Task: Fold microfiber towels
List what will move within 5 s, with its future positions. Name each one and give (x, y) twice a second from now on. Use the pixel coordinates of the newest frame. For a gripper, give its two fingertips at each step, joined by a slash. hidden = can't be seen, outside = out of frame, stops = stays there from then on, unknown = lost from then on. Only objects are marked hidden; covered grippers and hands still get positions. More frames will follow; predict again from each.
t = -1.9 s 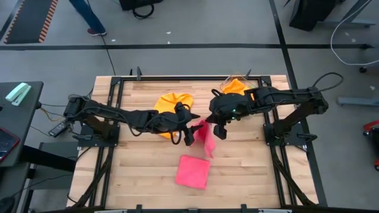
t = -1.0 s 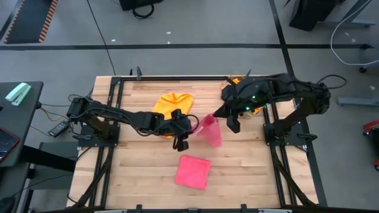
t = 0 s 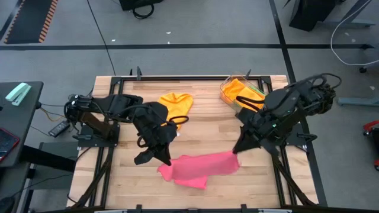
pink microfiber towel: (200, 166) (196, 155) (196, 155) (198, 158) (198, 159) (199, 160) (199, 160) (198, 160) stops
robot's left gripper: (172, 164)/(172, 164) (175, 139)/(175, 140) (178, 145)/(178, 145) (189, 169)/(189, 169) (190, 180)/(191, 183) (182, 171)/(182, 179) (179, 162)/(173, 170) (177, 163)/(171, 169) (174, 167)/(173, 167) (176, 171)/(176, 171) (176, 170)/(176, 171)
robot's right gripper: (233, 152)/(233, 152) (217, 125)/(217, 125) (215, 128)/(215, 128) (221, 143)/(221, 143) (228, 151)/(226, 150) (227, 155)/(223, 149) (214, 160)/(212, 153) (212, 159)/(211, 153) (208, 168)/(207, 164) (201, 185)/(200, 177) (190, 192)/(189, 182)

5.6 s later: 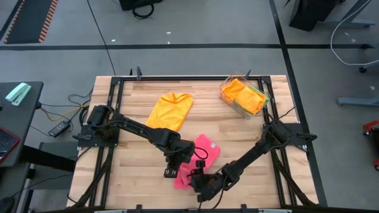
pink microfiber towel: (197, 157) (197, 157) (198, 155) (200, 153) (200, 152) (201, 152) (203, 152) (203, 152) (203, 150) (205, 154) (209, 172)
robot's left gripper: (177, 170)/(177, 171) (177, 171)/(177, 171) (185, 165)/(185, 165) (193, 153)/(193, 153) (194, 145)/(194, 146) (195, 139)/(195, 141) (193, 134)/(194, 141) (194, 138)/(197, 143) (196, 141)/(196, 141) (203, 149)/(203, 149) (208, 171)/(209, 171)
robot's right gripper: (188, 183)/(187, 175) (189, 183)/(189, 182) (201, 175)/(201, 175) (210, 163)/(210, 163) (210, 154)/(210, 153) (214, 153)/(214, 151) (216, 143)/(217, 135) (214, 145)/(215, 138) (215, 148)/(216, 141) (222, 142)/(223, 135) (226, 134)/(227, 126)

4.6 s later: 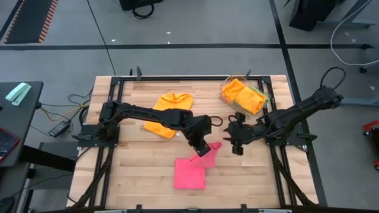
pink microfiber towel: (205, 154) (210, 176) (196, 176) (189, 174) stops
orange microfiber towel: (169, 114) (169, 114) (169, 114) (169, 114) (169, 114) (169, 114) (169, 114) (170, 114) (172, 122) (177, 135) (180, 139)
robot's left gripper: (204, 151)/(204, 152) (209, 173)/(209, 173) (192, 176)/(193, 176) (180, 169)/(180, 169) (181, 162)/(183, 171) (170, 144)/(169, 151) (167, 133)/(165, 141) (164, 132)/(163, 137) (174, 142)/(174, 142) (183, 150)/(183, 150) (188, 152)/(188, 152)
robot's right gripper: (223, 139)/(224, 132) (226, 134)/(227, 127) (226, 137)/(227, 129) (223, 141)/(224, 133) (220, 146)/(221, 138) (219, 146)/(220, 138) (217, 145)/(218, 138) (216, 146)/(217, 138) (214, 150)/(214, 142) (202, 159)/(201, 148) (195, 151)/(193, 141)

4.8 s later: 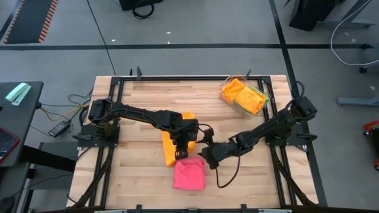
orange microfiber towel: (179, 138) (181, 139) (182, 138) (184, 136) (186, 135) (188, 133) (194, 142) (195, 143) (194, 141) (193, 140) (191, 141)
robot's left gripper: (186, 152)/(186, 152) (189, 152)/(189, 152) (185, 146)/(187, 153) (181, 144)/(185, 153) (177, 149)/(180, 157) (174, 153)/(174, 155) (181, 141)/(181, 141) (179, 117)/(179, 118) (179, 110)/(179, 110) (184, 154)/(184, 155) (175, 148)/(175, 149)
robot's right gripper: (198, 153)/(196, 142) (193, 150)/(191, 144) (195, 147)/(195, 146) (195, 140)/(195, 139) (198, 140)/(198, 140) (198, 141)/(198, 140) (208, 134)/(208, 134) (206, 109)/(206, 109) (202, 108)/(202, 108) (209, 145)/(209, 145) (199, 137)/(199, 137)

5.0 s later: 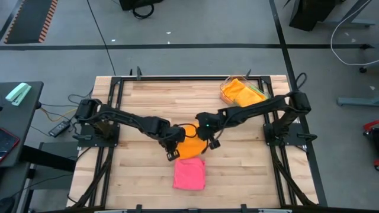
orange microfiber towel: (191, 141) (190, 141) (190, 141) (190, 141) (189, 141) (189, 141) (186, 141) (182, 143) (179, 144) (178, 144) (179, 140)
robot's left gripper: (175, 148)/(175, 149) (172, 143)/(172, 144) (171, 141)/(173, 145) (169, 135)/(169, 143) (174, 133)/(169, 138) (173, 137)/(168, 140) (167, 144)/(167, 144) (167, 154)/(167, 154) (166, 160)/(166, 160) (167, 160)/(167, 161) (169, 154)/(171, 163)
robot's right gripper: (199, 137)/(199, 137) (195, 130)/(195, 130) (195, 126)/(194, 121) (198, 122)/(197, 116) (199, 138)/(199, 133) (199, 142)/(200, 138) (200, 148)/(201, 144) (200, 147)/(200, 143) (190, 146)/(191, 142) (188, 141)/(188, 137) (188, 132)/(187, 129)

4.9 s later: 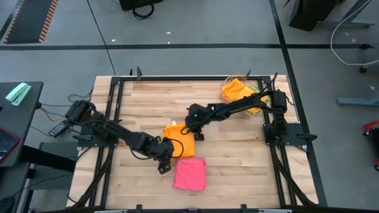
robot's left gripper: (167, 155)/(169, 163) (172, 149)/(171, 160) (174, 152)/(169, 162) (174, 152)/(171, 159) (173, 155)/(173, 156) (171, 151)/(171, 151) (170, 143)/(171, 143) (166, 141)/(166, 141) (166, 141)/(166, 142) (167, 142)/(167, 142) (169, 154)/(169, 154)
robot's right gripper: (188, 132)/(187, 129) (186, 135)/(185, 131) (187, 127)/(187, 123) (188, 132)/(188, 128) (191, 145)/(190, 140) (189, 152)/(187, 142) (192, 154)/(190, 144) (187, 154)/(185, 145) (183, 156)/(180, 146) (181, 155)/(180, 150) (185, 151)/(185, 151)

